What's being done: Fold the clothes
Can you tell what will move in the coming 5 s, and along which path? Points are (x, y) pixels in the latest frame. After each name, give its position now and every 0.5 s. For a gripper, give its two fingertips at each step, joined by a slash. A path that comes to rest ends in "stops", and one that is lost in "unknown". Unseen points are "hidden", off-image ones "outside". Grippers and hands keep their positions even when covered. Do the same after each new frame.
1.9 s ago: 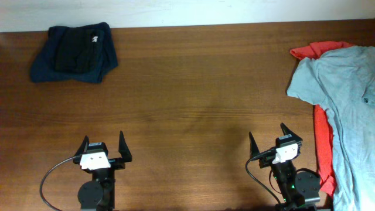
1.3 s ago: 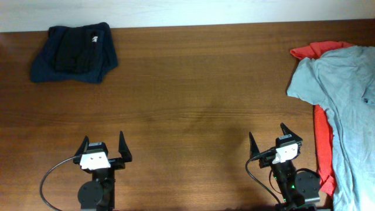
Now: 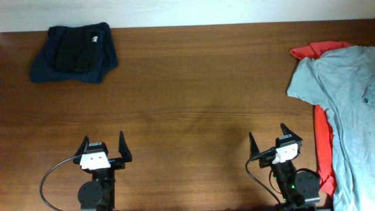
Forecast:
robot's right gripper: (251, 133)/(281, 124) (251, 133)/(281, 124) (252, 132)/(282, 124) (252, 132)/(281, 125) (267, 126)/(302, 119) (278, 93)/(316, 93) (290, 67)/(322, 73) (288, 81)/(310, 89) (287, 82)/(307, 91) (280, 84)/(299, 92) (287, 88)/(290, 89)

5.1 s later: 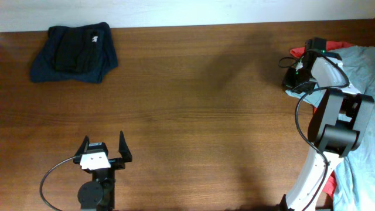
light blue t-shirt: (350, 113) (351, 113) (351, 114) (351, 115) (351, 115) (351, 115) (343, 118) (287, 121) (247, 121) (234, 123) (229, 124)
robot's right gripper: (288, 89)/(289, 89) (297, 76)/(298, 76) (314, 63)/(314, 63) (312, 67)/(312, 67) (311, 68)/(311, 68) (311, 69)/(311, 69) (287, 61)/(287, 61) (194, 58)/(194, 58) (134, 98)/(134, 98) (117, 104)/(130, 95) (148, 87)/(167, 77)

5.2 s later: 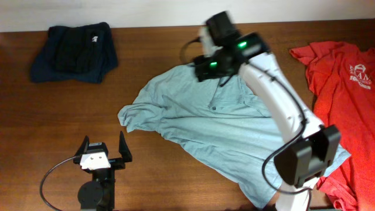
robot's right gripper: (193, 74)/(211, 70) (235, 83)/(244, 84) (238, 92)/(246, 92) (237, 96)/(245, 97) (237, 100)/(243, 101) (238, 95)/(244, 95) (236, 95)/(245, 96) (237, 98)/(242, 98) (237, 98)/(241, 99) (240, 100)/(240, 100) (250, 64)/(250, 64)

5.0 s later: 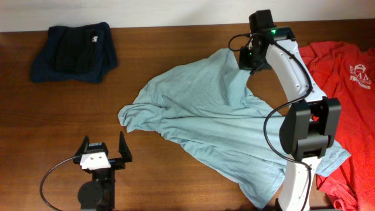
light blue t-shirt: (229, 124) (231, 120) (233, 118) stops
robot's right gripper: (250, 64)/(250, 64) (276, 34)/(277, 34) (270, 37)/(275, 36) (274, 29)/(297, 29) (301, 41)/(307, 42) (276, 61)/(277, 61) (272, 60)/(272, 60) (273, 63)/(273, 63) (285, 71)/(285, 71) (291, 44)/(300, 46) (321, 41)/(350, 52)

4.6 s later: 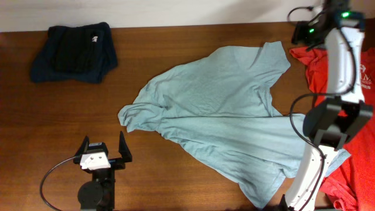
light blue t-shirt: (233, 117) (233, 117) (233, 117) (233, 117) (233, 117) (233, 117) (233, 117) (233, 117) (226, 115) (206, 113) (203, 112)
robot's left gripper: (87, 137)/(119, 132) (86, 134)/(118, 129) (82, 110)/(119, 111) (118, 34)/(149, 40) (150, 56)/(157, 57) (166, 73)/(166, 73) (165, 78)/(165, 78) (159, 78)/(159, 78) (135, 79)/(135, 79) (112, 82)/(112, 82) (113, 70)/(114, 70)
robot's right gripper: (293, 37)/(314, 41) (321, 41)/(350, 52) stops

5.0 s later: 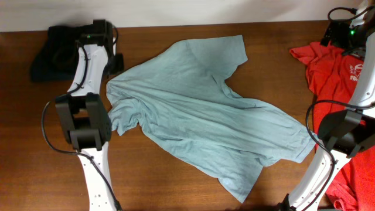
light blue t-shirt: (203, 112) (203, 112) (203, 112) (203, 112) (203, 112) (203, 112) (208, 110) (211, 109) stops
robot's left gripper: (113, 70)/(114, 70) (115, 38)/(138, 37) (99, 36)/(130, 33) (99, 36)/(130, 33) (99, 36)/(130, 33) (99, 36)/(130, 33) (99, 36)/(130, 33) (99, 36)/(130, 33) (99, 36)/(130, 33) (99, 36)/(130, 33) (98, 24)/(130, 21)
robot's right gripper: (321, 41)/(349, 52) (323, 36)/(352, 47) (311, 54)/(318, 58) (256, 87)/(256, 87) (247, 95)/(247, 95) (249, 106)/(249, 106) (260, 97)/(260, 97) (271, 81)/(272, 82) (276, 73)/(278, 74) (276, 44)/(292, 48) (270, 44)/(297, 50)

